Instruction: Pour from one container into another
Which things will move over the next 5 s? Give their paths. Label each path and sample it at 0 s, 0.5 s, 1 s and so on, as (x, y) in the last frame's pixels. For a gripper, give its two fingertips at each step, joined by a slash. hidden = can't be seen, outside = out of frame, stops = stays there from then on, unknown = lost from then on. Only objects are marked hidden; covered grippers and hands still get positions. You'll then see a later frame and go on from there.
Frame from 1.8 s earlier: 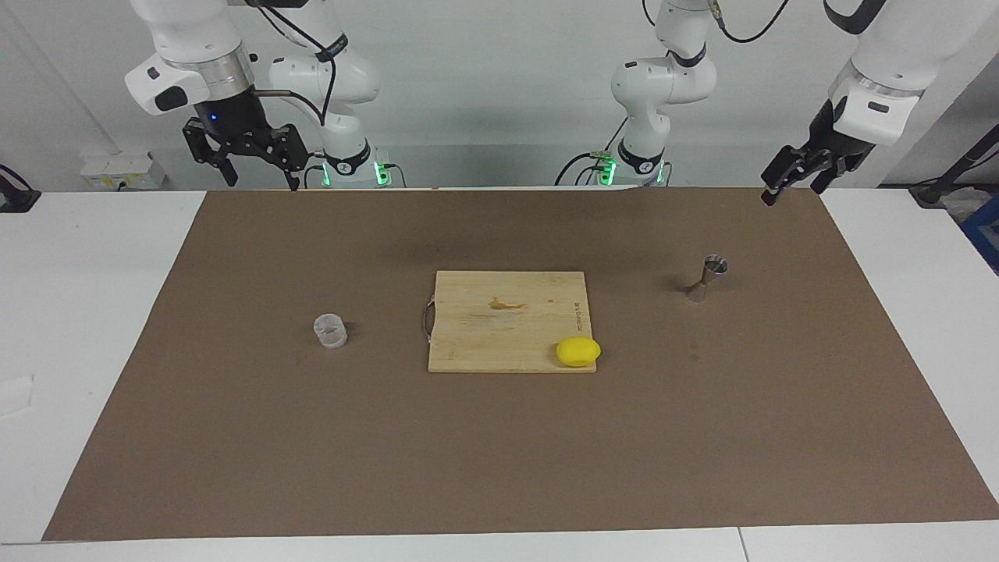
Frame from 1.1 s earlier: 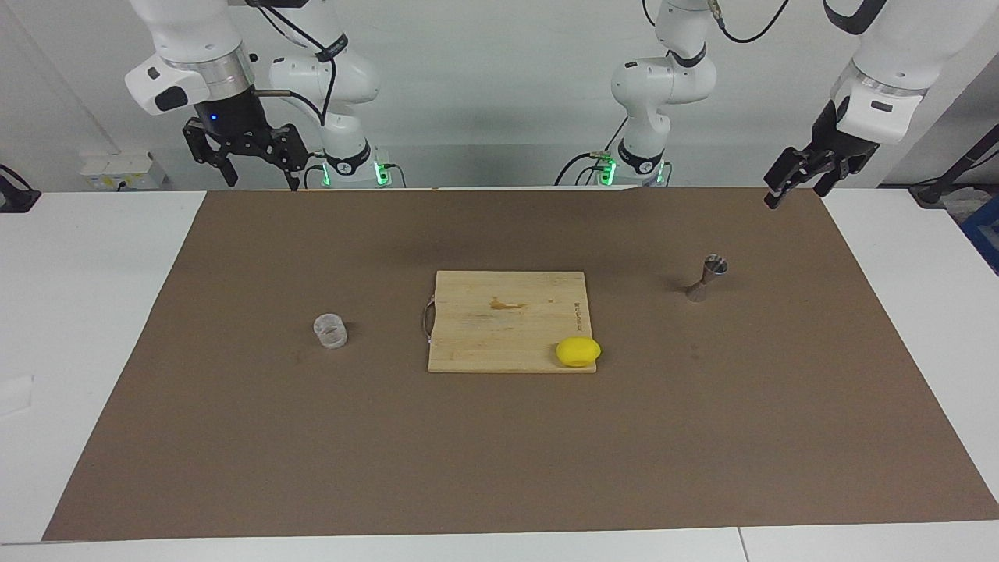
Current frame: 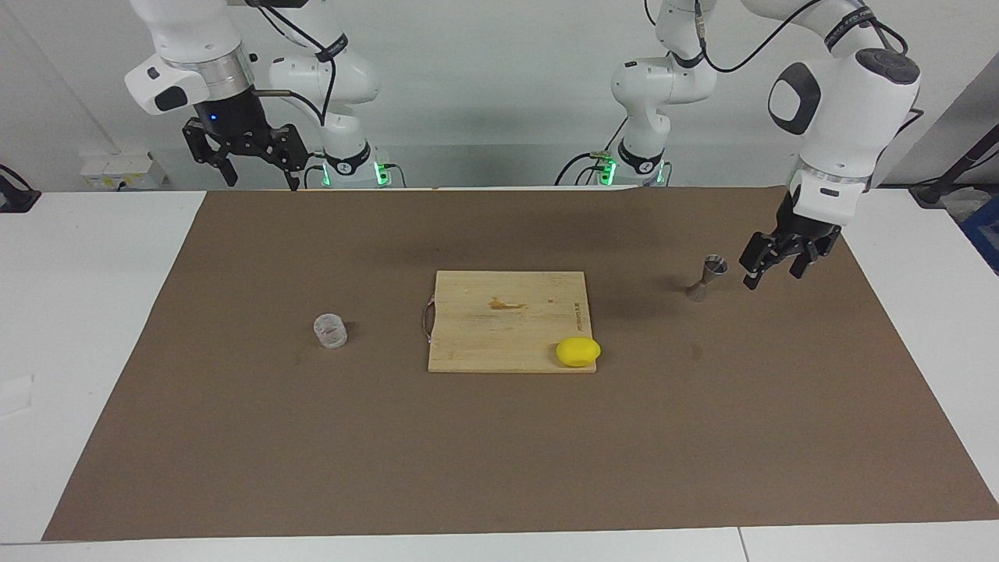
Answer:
robot's left gripper: (753, 285)/(795, 275) (742, 311)/(782, 302) (675, 296)/(718, 291) (607, 262)/(653, 264) (642, 257)/(684, 261) (723, 243)/(757, 266) (748, 233)/(773, 273) (736, 249)/(755, 290) (717, 243)/(734, 280) (709, 243)/(725, 279) (709, 247)/(727, 283)

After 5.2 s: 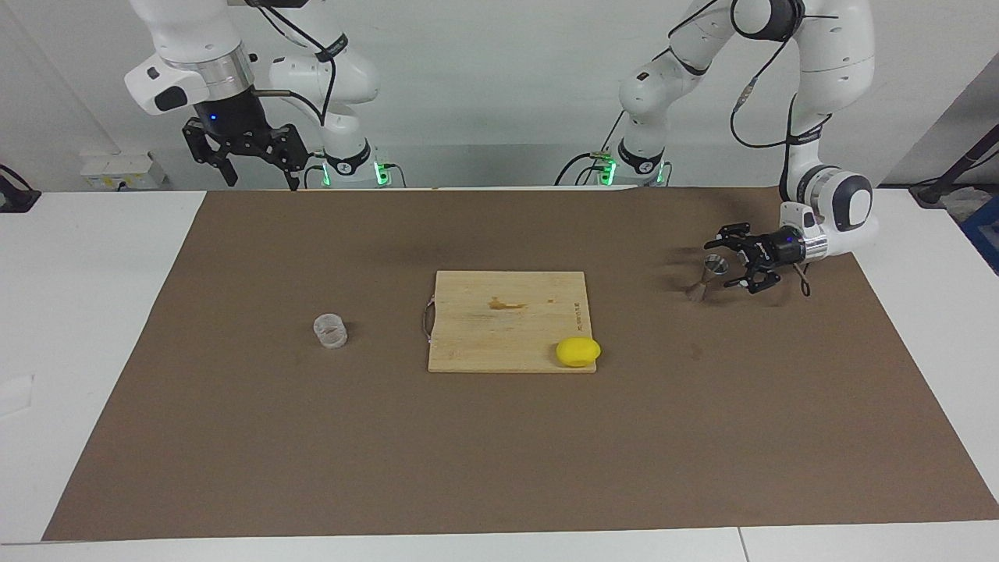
metal jigger: (707, 278) (705, 279) (697, 281) (634, 284) (561, 283) (504, 287) (501, 302) (509, 308) stops
robot's left gripper: (708, 248)/(727, 284) (708, 260)/(719, 279) (701, 261)/(712, 280) (640, 262)/(646, 283) (560, 259)/(563, 281) (492, 263)/(497, 285) (496, 281)/(504, 301) (502, 287)/(511, 306) (510, 288)/(524, 316) (545, 295)/(564, 329) (577, 275)/(591, 311)
robot's right gripper: (236, 182)/(293, 186) (236, 182)/(293, 186) (236, 182)/(293, 186) (236, 182)/(293, 186) (234, 181)/(287, 189) (244, 193)/(275, 215) (255, 233)/(263, 265) (270, 285)/(268, 324) (287, 308)/(282, 347) (316, 316)/(311, 353) (341, 313)/(338, 348)

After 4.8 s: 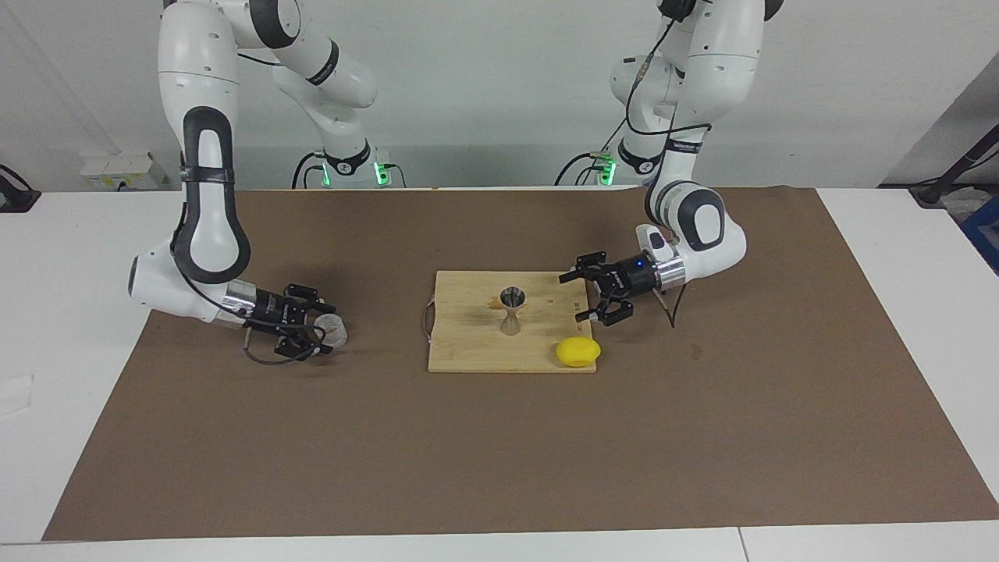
small clear cup: (329, 331) (330, 331) (342, 321) (366, 314) (425, 311) (469, 301) (484, 296) (481, 300) (479, 307) (483, 305) (488, 301)
robot's left gripper: (561, 284)/(577, 319) (619, 259)/(626, 295) (687, 248)/(689, 285) (736, 242)/(735, 280) (740, 226)/(745, 268) (747, 198)/(770, 242) (743, 195)/(787, 229) (761, 189)/(812, 208) (772, 182)/(827, 191) stops
robot's right gripper: (334, 313)/(331, 350) (339, 318)/(337, 346) (337, 320)/(334, 340) (376, 307)/(373, 328) (436, 308)/(433, 329) (473, 299)/(473, 319) (483, 288)/(488, 307) (483, 291)/(490, 309) (480, 300)/(488, 318) (484, 298)/(496, 315) (486, 296)/(500, 311)

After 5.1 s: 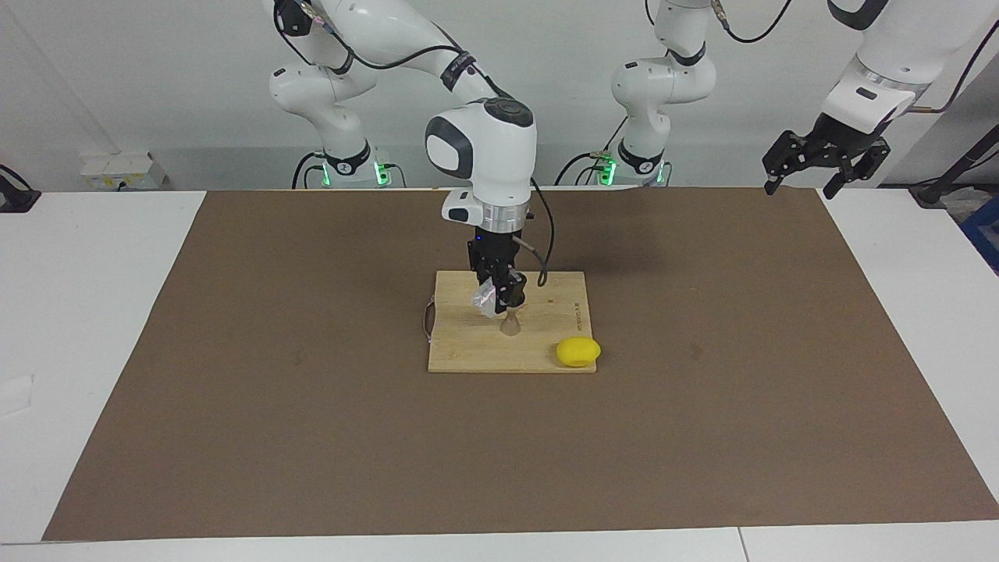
small clear cup: (489, 300) (489, 300) (493, 296) (494, 294) (483, 301) (440, 317) (374, 331) (334, 331) stops
robot's right gripper: (485, 297)/(500, 311) (484, 298)/(499, 312) (488, 295)/(504, 309) (492, 293)/(506, 307) (485, 296)/(495, 313) (453, 312)/(457, 332) (379, 330)/(378, 351) (339, 324)/(340, 344) (336, 325)/(336, 346) (320, 313)/(318, 348) (317, 292)/(335, 317)

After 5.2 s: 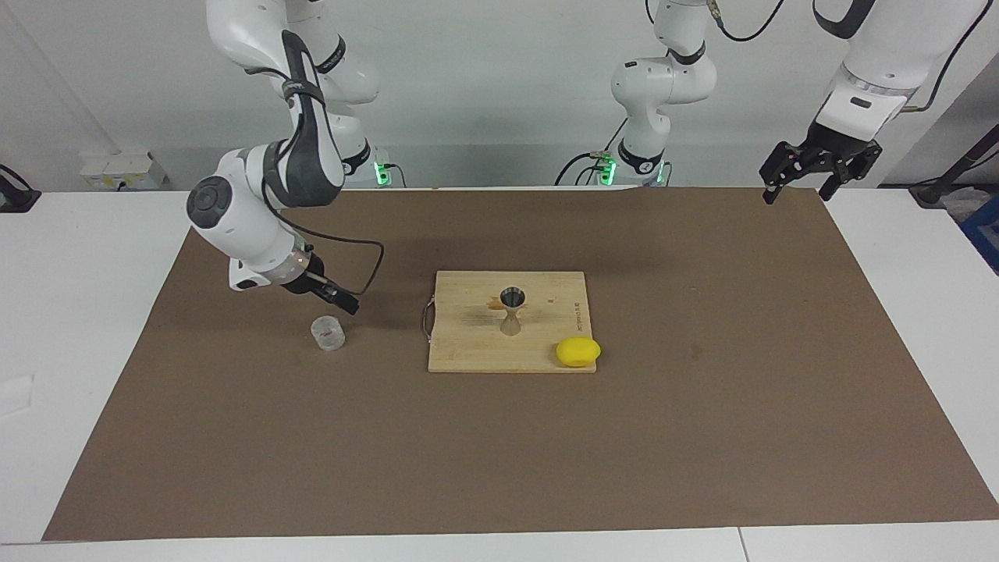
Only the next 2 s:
robot's right gripper: (322, 292)/(353, 310) (308, 287)/(352, 296) (278, 236)/(329, 243) (260, 206)/(315, 212) (258, 207)/(315, 210)

